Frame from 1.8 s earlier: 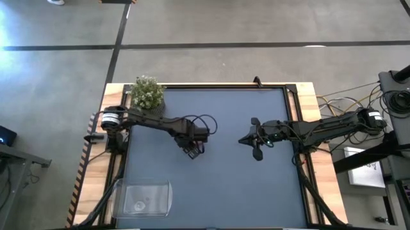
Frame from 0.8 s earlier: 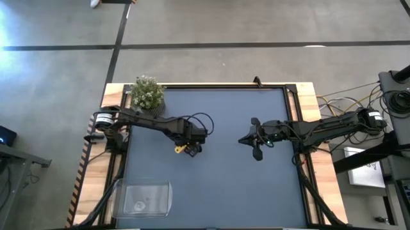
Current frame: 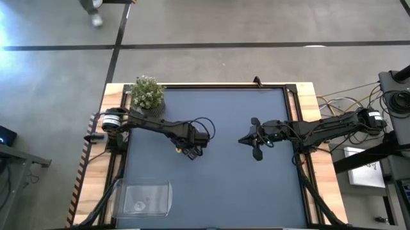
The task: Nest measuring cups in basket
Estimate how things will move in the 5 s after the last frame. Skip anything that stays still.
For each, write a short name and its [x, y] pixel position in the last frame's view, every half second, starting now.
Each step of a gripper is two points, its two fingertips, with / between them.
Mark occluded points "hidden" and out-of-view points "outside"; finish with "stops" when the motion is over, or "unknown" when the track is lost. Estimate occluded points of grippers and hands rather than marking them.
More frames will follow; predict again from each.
yellow measuring cup: [184, 146] [184, 146] [175, 150] [167, 160] [157, 178] [151, 188] [148, 188] [145, 184] [143, 182] stops
multicoloured measuring cup stack: hidden hidden hidden [171, 166] [160, 186] [154, 196] [152, 197] [151, 193] [149, 194] stops
robot's left gripper: [181, 144]/[184, 148] [180, 144]/[184, 148] [172, 147]/[174, 152] [149, 168]/[150, 169] [139, 183]/[139, 184] [139, 189]/[139, 190] [137, 189]/[138, 190] [136, 188]/[138, 196] [135, 190]/[138, 199] [136, 190]/[139, 197] [138, 187]/[141, 195]

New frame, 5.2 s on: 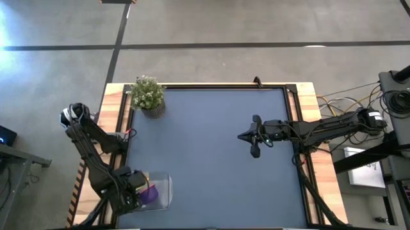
yellow measuring cup: [141, 180] [142, 181] [142, 181] [141, 182] [141, 183] [141, 182] [142, 181] [142, 181] [142, 169] [147, 168] [153, 164]
multicoloured measuring cup stack: [147, 194] [147, 194] [148, 191] [149, 189] [150, 189] [150, 188] [151, 187] [151, 187] [151, 181] [156, 179] [162, 175]
clear plastic basket: [142, 192] [142, 192] [142, 189] [142, 189] [142, 188] [143, 187] [143, 186] [143, 185] [147, 176] [151, 174] [154, 173]
robot's left gripper: [137, 187]/[140, 196] [131, 192]/[135, 202] [131, 191]/[137, 200] [131, 190]/[138, 199] [131, 191]/[138, 200] [133, 188]/[141, 196] [135, 190]/[140, 195] [138, 190]/[140, 192] [137, 180]/[139, 183] [139, 173]/[140, 175] [144, 172]/[146, 174]

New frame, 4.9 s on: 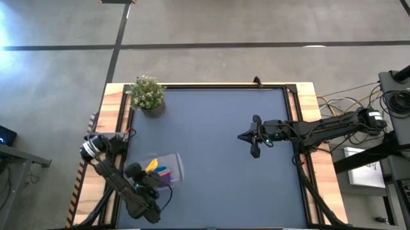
yellow measuring cup: [151, 166] [160, 156] [170, 146] [184, 135] [199, 124] [204, 123] [205, 126] [201, 130] [198, 133] hidden [199, 134]
multicoloured measuring cup stack: [160, 176] [169, 167] [179, 158] [191, 146] [205, 133] [209, 132] [211, 135] [211, 140] [215, 142] stops
robot's left gripper: [145, 173]/[146, 175] [146, 169]/[148, 171] [162, 155]/[164, 158] [177, 125]/[179, 127] [192, 123]/[193, 125] [198, 124]/[198, 126] [200, 128]/[200, 131] [199, 132]/[201, 140] [208, 135]/[211, 146] [206, 135]/[208, 146] [194, 130]/[194, 139]

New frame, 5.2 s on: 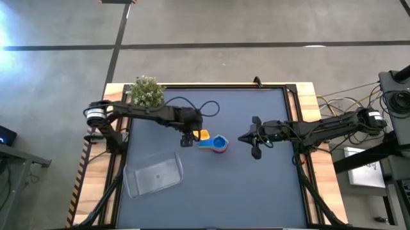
yellow measuring cup: [199, 134] [199, 134] [203, 132] [208, 131] [213, 131] [218, 131] [218, 135] [219, 140] [218, 142] stops
robot's left gripper: [193, 127]/[193, 136] [195, 124]/[194, 134] [195, 129]/[194, 134] [195, 124]/[195, 124] [196, 118]/[196, 118] [207, 127]/[207, 127] [207, 134]/[207, 134] [207, 137]/[207, 137] [206, 139]/[206, 139] [207, 145]/[207, 152] [208, 144]/[209, 154]
robot's right gripper: [238, 139]/[238, 139] [238, 139]/[238, 139] [238, 139]/[238, 139] [239, 140]/[239, 140] [239, 140]/[239, 140] [242, 135]/[242, 135] stops

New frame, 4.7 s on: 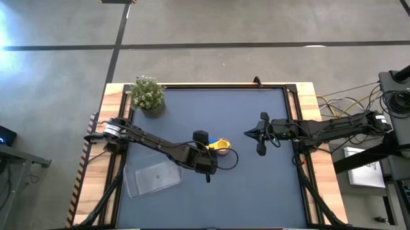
yellow measuring cup: [218, 145] [219, 145] [219, 145] [219, 145] [219, 146] [213, 144] [185, 151] [173, 157] [165, 163] [159, 168] [156, 172]
multicoloured measuring cup stack: [218, 146] [218, 147] [219, 147] [219, 147] [219, 148] [213, 146] [187, 152] [176, 159] [168, 166] [163, 171] [162, 171]
robot's left gripper: [209, 142]/[209, 151] [207, 137]/[208, 149] [208, 136]/[208, 148] [207, 142]/[206, 151] [208, 146]/[207, 150] [203, 142]/[203, 147] [175, 152]/[176, 157] [155, 167]/[156, 172] [148, 172]/[150, 176] [150, 177]/[152, 181] [146, 174]/[152, 185]

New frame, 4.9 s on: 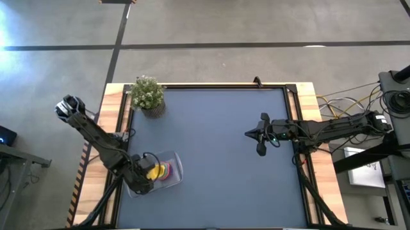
robot's left gripper: [148, 174]/[153, 185] [156, 150]/[161, 161] [169, 149]/[169, 149] [169, 130]/[169, 130] [166, 131]/[166, 131] [161, 130]/[161, 130] stops
robot's right gripper: [245, 134]/[245, 134] [245, 134]/[245, 134] [242, 136]/[242, 136] [242, 136]/[242, 136] [249, 133]/[249, 133] [260, 133]/[260, 133] [258, 132]/[258, 132] [259, 126]/[259, 126] stops

